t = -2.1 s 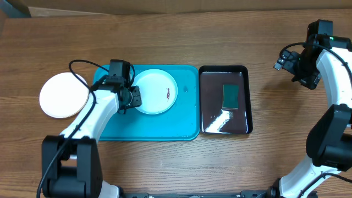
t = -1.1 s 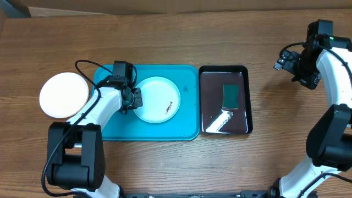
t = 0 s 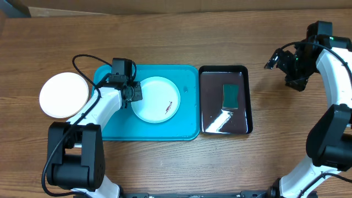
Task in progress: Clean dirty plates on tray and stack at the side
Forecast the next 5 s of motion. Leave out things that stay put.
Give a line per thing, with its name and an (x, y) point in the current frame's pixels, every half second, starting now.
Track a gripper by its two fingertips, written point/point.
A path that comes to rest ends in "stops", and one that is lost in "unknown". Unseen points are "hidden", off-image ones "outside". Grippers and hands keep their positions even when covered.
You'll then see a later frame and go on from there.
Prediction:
green sponge: (230, 96) (230, 96) (230, 96) (230, 96) (230, 96) (231, 97) (231, 97) (232, 95) (233, 87) (234, 83) (235, 80)
robot's left gripper: (128, 93)/(134, 92) (130, 91)/(137, 91) (137, 98)/(138, 98) (137, 100)/(144, 99) (135, 98)/(143, 97) (135, 99)/(143, 98) (135, 99)/(143, 98) (135, 99)/(143, 98) (134, 99)/(143, 97) (136, 94)/(141, 93) (136, 96)/(140, 95)
robot's right gripper: (264, 69)/(285, 84) (261, 72)/(281, 87) (260, 76)/(282, 91) (237, 89)/(261, 94) (219, 100)/(240, 98) (223, 97)/(236, 97) (224, 99)/(237, 98) (232, 100)/(232, 100) (239, 87)/(239, 87) (239, 85)/(239, 85) (239, 83)/(239, 83)

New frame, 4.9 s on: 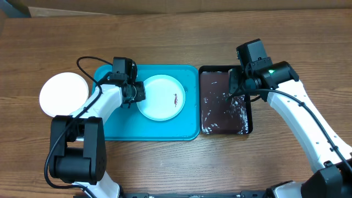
green sponge: (234, 83) (238, 71) (219, 80) (226, 80) (232, 80) (235, 79) (238, 78) (231, 78) (226, 66) (195, 69) (175, 80)
robot's right gripper: (239, 85)/(239, 85) (240, 73)/(240, 73) (226, 68)/(226, 68) (233, 60)/(233, 60) (243, 62)/(243, 62) (247, 68)/(247, 68) (247, 70)/(247, 70) (238, 74)/(238, 74) (233, 67)/(233, 67) (194, 69)/(194, 68) (179, 84)/(179, 84)

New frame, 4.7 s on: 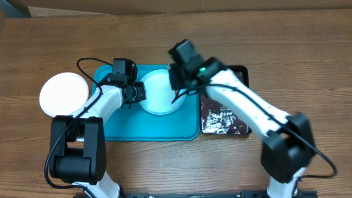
light blue plate: (161, 92) (161, 92) (161, 92) (161, 92) (161, 92) (161, 92) (161, 92) (161, 92) (161, 92) (165, 85) (169, 77)
green sponge: (174, 76) (175, 82) (175, 88) (171, 93) (169, 95) (204, 97) (232, 100) stops
robot's left gripper: (139, 94)/(139, 94) (139, 94)/(139, 94) (139, 94)/(139, 94) (137, 94)/(138, 94) (138, 94)/(138, 94) (138, 94)/(139, 94) (138, 95)/(139, 94) (135, 96)/(141, 95) (136, 96)/(141, 95) (139, 95)/(139, 95) (130, 78)/(130, 78)
robot's right gripper: (179, 78)/(179, 78) (181, 87)/(181, 87) (180, 90)/(180, 90) (172, 95)/(172, 95) (167, 91)/(167, 91) (232, 85)/(232, 85) (228, 99)/(236, 100) (235, 73)/(257, 76) (265, 67)/(290, 77) stops

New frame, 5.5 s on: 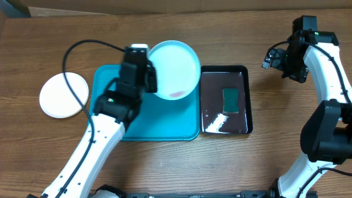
light blue plate: (173, 70) (201, 77) (221, 74) (222, 73) (213, 75) (204, 78) (138, 82) (57, 86) (60, 90) (63, 93) (63, 94)
robot's left gripper: (146, 69)/(146, 69) (175, 71)/(175, 71) (201, 72)/(201, 72) (216, 65)/(216, 65) (213, 73)/(213, 74) (182, 76)/(182, 76) (96, 82)/(96, 82) (42, 107)/(42, 107) (44, 115)/(47, 108) (66, 97)/(76, 78) (98, 86)/(112, 71)

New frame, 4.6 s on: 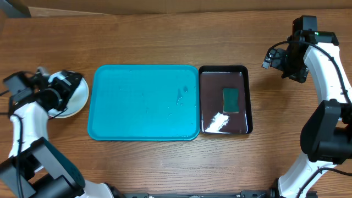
robot's left gripper: (75, 92)/(86, 74) (97, 86)/(112, 72) (90, 89)/(107, 74) stops
robot's right gripper: (265, 67)/(290, 77) (265, 67)/(290, 77) (265, 67)/(290, 77) (254, 67)/(279, 75) (201, 72)/(231, 66) (278, 56)/(320, 52) (279, 111)/(318, 102) (256, 110)/(287, 103) (254, 112)/(282, 110) stops

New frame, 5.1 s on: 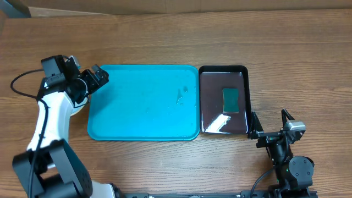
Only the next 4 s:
robot's left gripper: (89, 88)/(108, 74) (105, 67)/(130, 59) (98, 90)/(126, 86) (89, 103)/(121, 107) (100, 108)/(128, 111) (105, 116)/(131, 116) stops

